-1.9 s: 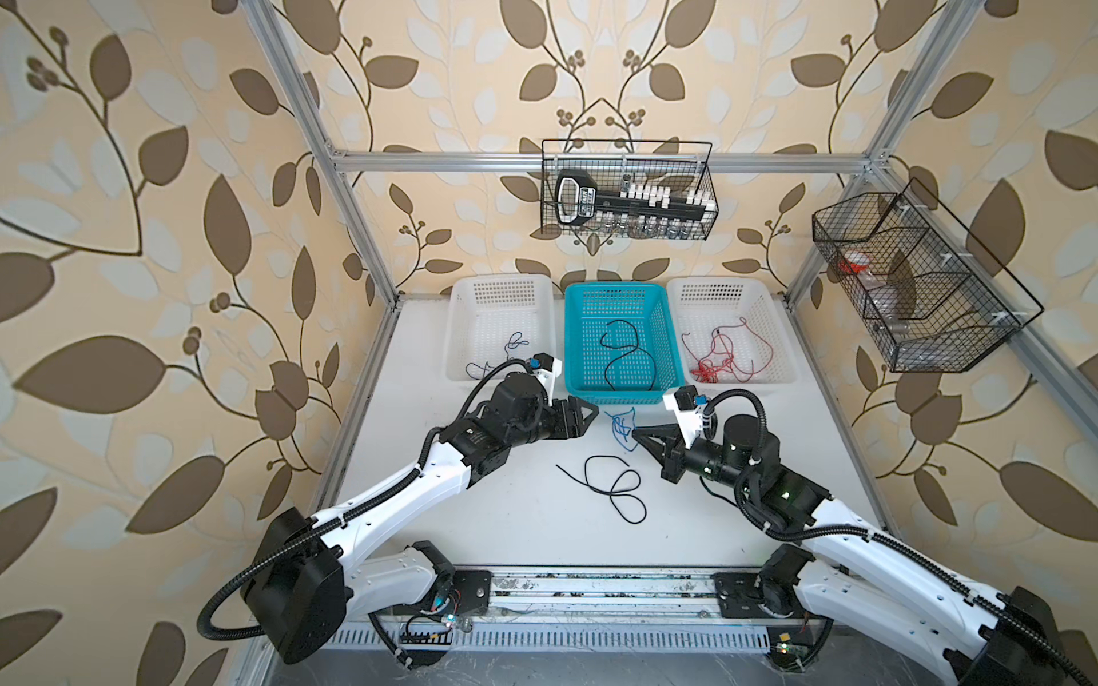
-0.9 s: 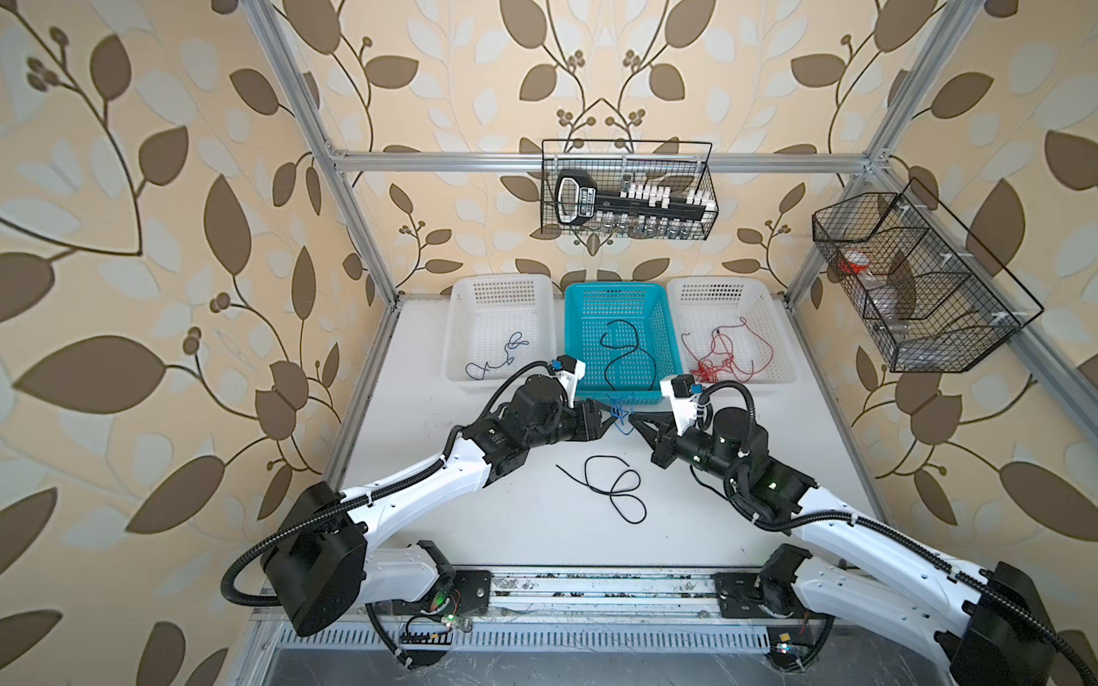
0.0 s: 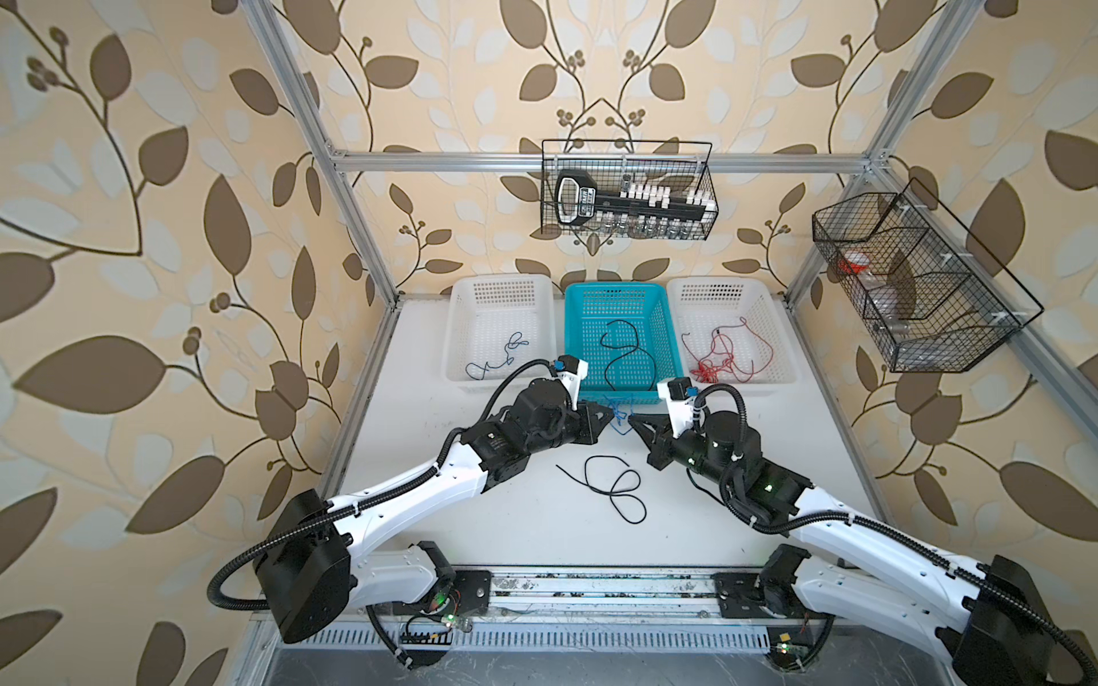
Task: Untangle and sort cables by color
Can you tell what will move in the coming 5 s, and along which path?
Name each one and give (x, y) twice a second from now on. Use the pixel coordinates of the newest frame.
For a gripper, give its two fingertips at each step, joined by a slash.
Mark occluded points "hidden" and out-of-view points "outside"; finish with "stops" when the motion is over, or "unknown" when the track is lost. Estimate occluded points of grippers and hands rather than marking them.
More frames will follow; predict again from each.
blue cable: (618, 417) (614, 412) (592, 404) (566, 387) (540, 370) (515, 353) (510, 358) stops
robot's left gripper: (608, 411)/(610, 411) (591, 404)/(592, 404) (573, 400)/(574, 400) (537, 384)/(538, 384) (484, 359)/(485, 359) (492, 357)/(493, 357) (489, 360)/(499, 357) (475, 361)/(513, 346) (487, 396)/(527, 382) (486, 407)/(525, 392) (485, 411)/(524, 395)
robot's right gripper: (631, 418)/(631, 418) (633, 418)/(634, 418) (634, 418)/(638, 416) (643, 424)/(655, 420) (649, 430)/(661, 426) (649, 434)/(661, 430) (648, 437)/(660, 432) (645, 453)/(661, 447) (640, 471)/(658, 465) (626, 486)/(642, 480) (629, 485)/(630, 485)

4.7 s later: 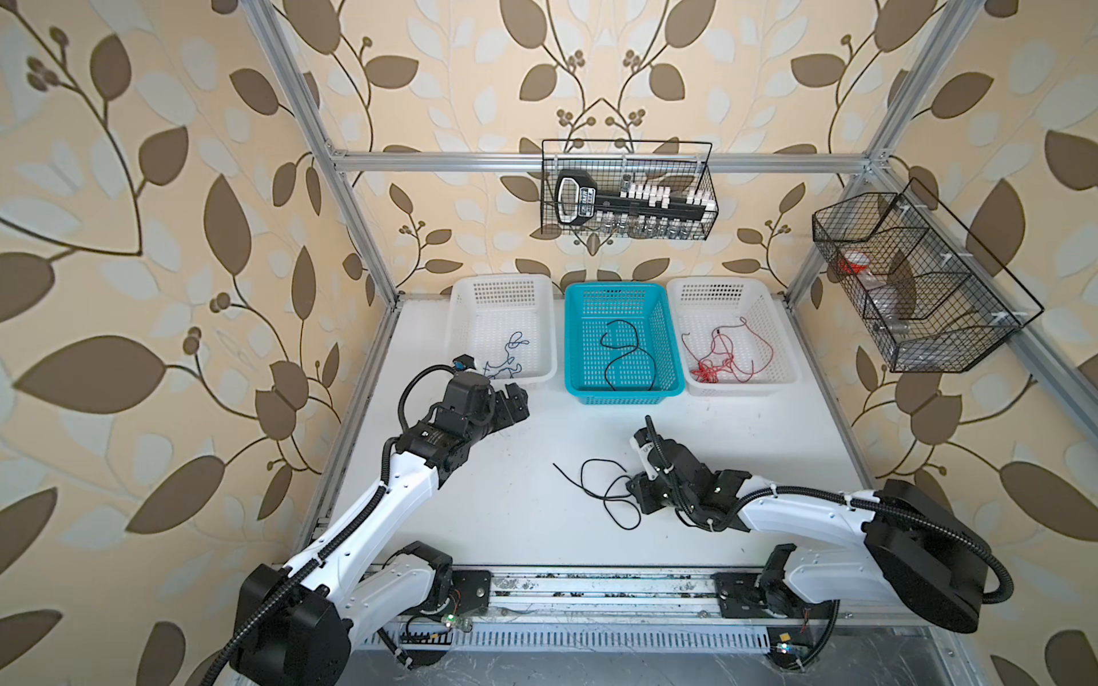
black cable: (606, 490) (602, 485) (602, 406) (619, 369) stops
robot's left gripper: (486, 410)/(525, 395) (485, 413)/(524, 397) (481, 415)/(521, 399) (478, 415)/(518, 399) (475, 417)/(516, 401) (473, 419)/(514, 405) (465, 422)/(507, 408) (448, 425)/(492, 409) (409, 424)/(456, 404) (412, 415)/(457, 402) (432, 403)/(475, 399)
robot's right gripper: (628, 487)/(633, 485) (628, 472)/(628, 472) (640, 396)/(640, 395) (659, 358)/(659, 358) (648, 348)/(649, 348) (637, 349)/(638, 349) (630, 363)/(636, 362) (629, 360)/(659, 351) (706, 382)/(745, 382) (735, 412)/(779, 423) (719, 401)/(761, 404)

